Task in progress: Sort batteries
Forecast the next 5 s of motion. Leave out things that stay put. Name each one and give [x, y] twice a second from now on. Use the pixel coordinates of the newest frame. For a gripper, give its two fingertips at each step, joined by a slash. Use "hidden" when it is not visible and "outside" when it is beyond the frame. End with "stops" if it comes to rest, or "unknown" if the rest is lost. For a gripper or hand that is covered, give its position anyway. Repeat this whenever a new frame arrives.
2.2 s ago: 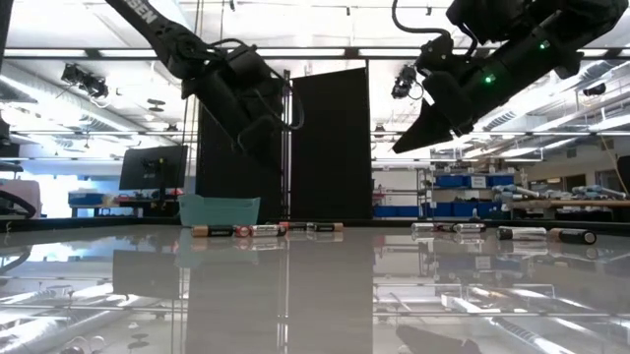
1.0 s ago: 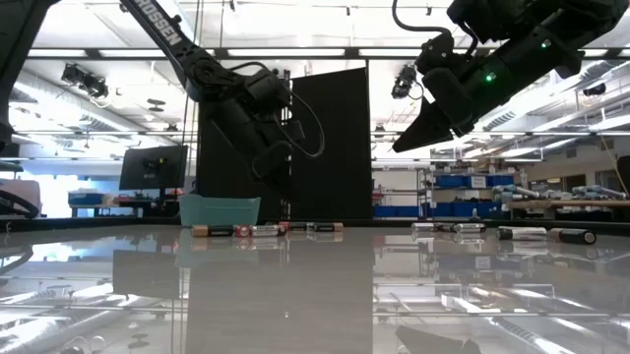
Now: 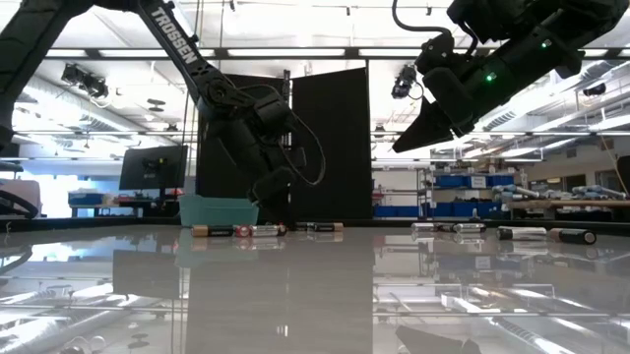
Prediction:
red and black battery: [296, 226] [295, 226] [291, 218] [309, 164] [333, 99] [349, 58] [362, 49] [364, 48] [360, 36] [357, 28] hidden
robot's left gripper: [290, 230]/[293, 231] [290, 232]/[291, 233] [286, 226]/[287, 226] [312, 180]/[314, 180] [335, 95]/[335, 92] [352, 57]/[351, 53] [367, 48]/[366, 43] [367, 50]/[366, 46] [367, 58]/[367, 48] [362, 102]/[362, 95] [358, 115]/[358, 109]
robot's right gripper: [395, 150]/[396, 150] [395, 150]/[396, 150] [395, 150]/[396, 150] [394, 148]/[394, 148] [382, 93]/[383, 95] [364, 35]/[367, 51] [365, 30]/[367, 44] [366, 32]/[367, 37] [366, 28]/[367, 33] [355, 35]/[356, 39] [516, 72]/[514, 81]

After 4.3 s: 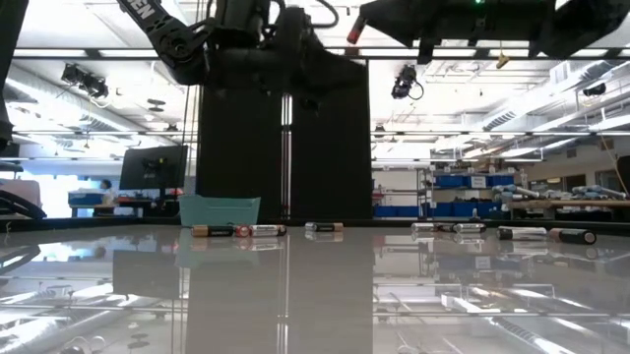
robot's left gripper: [366, 80]/[366, 70] [359, 111]/[360, 105] [358, 113]/[357, 107] [355, 114]/[355, 109] [354, 117]/[355, 112] [354, 119]/[355, 113] [350, 122]/[351, 117] stops
robot's right gripper: [360, 14]/[361, 18] [417, 72]/[417, 77] outside outside outside outside [498, 175]/[518, 179] [494, 209]/[514, 214] [503, 232]/[522, 237] [514, 235]/[516, 235] [504, 187]/[502, 186]

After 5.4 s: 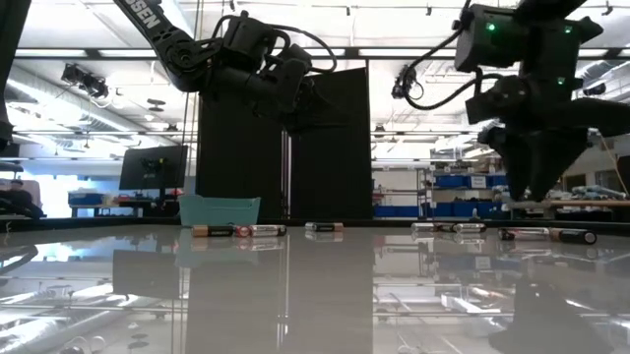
black and copper battery: [563, 235] [563, 235] [557, 235] [504, 205] [451, 174] [398, 144] [372, 80] [366, 52] stops
silver battery with black end: [524, 234] [520, 233] [515, 233] [510, 232] [506, 232] [501, 231] [495, 230] [488, 230] [484, 229] stops
robot's left gripper: [349, 124]/[350, 120] [348, 124]/[350, 120] [348, 124]/[350, 120] [348, 124]/[350, 120] [348, 124]/[350, 120] [346, 113]/[346, 106] [352, 81]/[348, 72] [358, 66]/[355, 56] [369, 57]/[366, 46] [371, 52]/[368, 44] [371, 50]/[370, 47]
robot's right gripper: [539, 201]/[519, 200] [589, 231]/[557, 227] [576, 239]/[551, 233] [573, 232]/[567, 230] [511, 210]/[509, 209] [392, 139]/[393, 141] [369, 85]/[370, 87] [362, 49]/[363, 53] [363, 42]/[363, 45] stops

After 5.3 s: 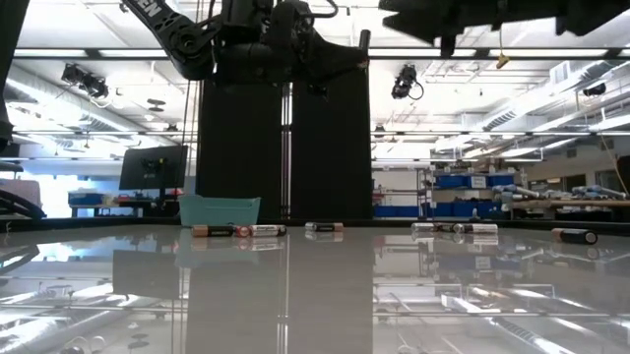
black and copper battery: [363, 49] [291, 90] [238, 157] hidden hidden hidden hidden hidden hidden hidden hidden
silver battery: [426, 227] [426, 227] [426, 227] [426, 227] [426, 227] [426, 227] [426, 227] [426, 227] [426, 227] [426, 227] [377, 203]
robot's left gripper: [366, 59]/[365, 56] [289, 97]/[289, 96] [231, 162]/[232, 162] [207, 209]/[208, 209] [205, 218]/[206, 219] [206, 214]/[209, 215] [249, 171]/[252, 172] [287, 134]/[288, 133] [292, 130]/[292, 129] [292, 129]/[293, 128] [294, 121]/[295, 120]
robot's right gripper: [379, 7]/[383, 22] [398, 59]/[398, 59] [382, 100]/[382, 100] [381, 107]/[381, 107] [380, 106]/[381, 107] [380, 107]/[381, 107] [404, 142]/[406, 142] [425, 189]/[422, 186] [419, 218]/[411, 214] [425, 231]/[421, 229] [375, 199]/[373, 199]

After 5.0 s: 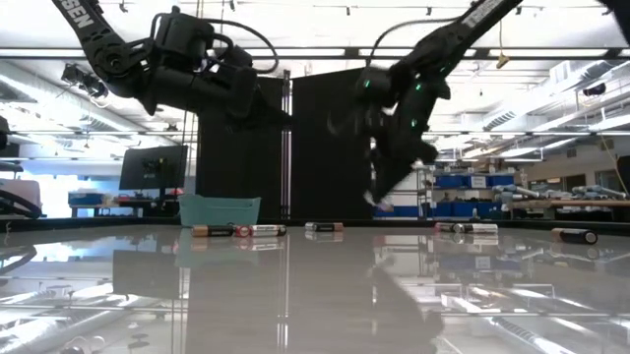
silver battery: [377, 203] [366, 147] [355, 92] [346, 48] [346, 46] [346, 45] [346, 44] [345, 42] [308, 39] [222, 36] hidden
robot's left gripper: [294, 121]/[295, 120] [300, 101]/[300, 99] [333, 73]/[333, 64] [347, 60]/[346, 45] [348, 59]/[347, 45] [351, 59]/[350, 46] [364, 64]/[364, 51] [364, 55]/[364, 50] [341, 41]/[340, 37] [226, 61]/[222, 55] outside
robot's right gripper: [375, 199]/[373, 199] [344, 91]/[344, 93] [345, 41]/[344, 45] [345, 40]/[344, 43] [345, 39]/[344, 42] [345, 37]/[344, 41] [345, 37]/[344, 40] [345, 38]/[344, 41] [359, 29]/[358, 43] [360, 88]/[360, 88] [357, 108]/[357, 108]

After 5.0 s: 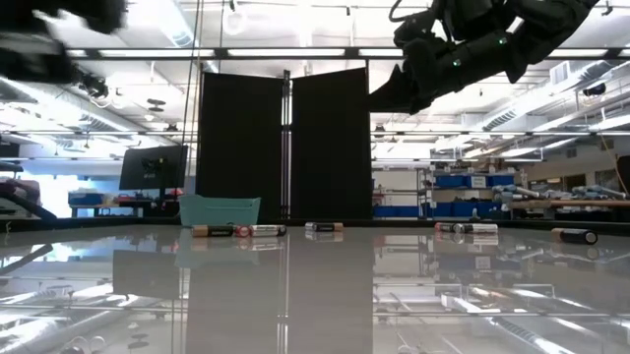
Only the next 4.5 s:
robot's left gripper: outside outside outside outside outside outside [10, 79]/[2, 67] [201, 113]/[201, 113] [266, 186]/[270, 182] [270, 222]/[276, 222]
robot's right gripper: [357, 108]/[357, 108] [357, 109]/[358, 109] [358, 109]/[358, 109] [358, 110]/[358, 110] [359, 113]/[359, 113] [359, 113]/[359, 113] [364, 119]/[364, 119] [383, 143]/[383, 143] [397, 154]/[397, 154] [398, 154]/[398, 154]

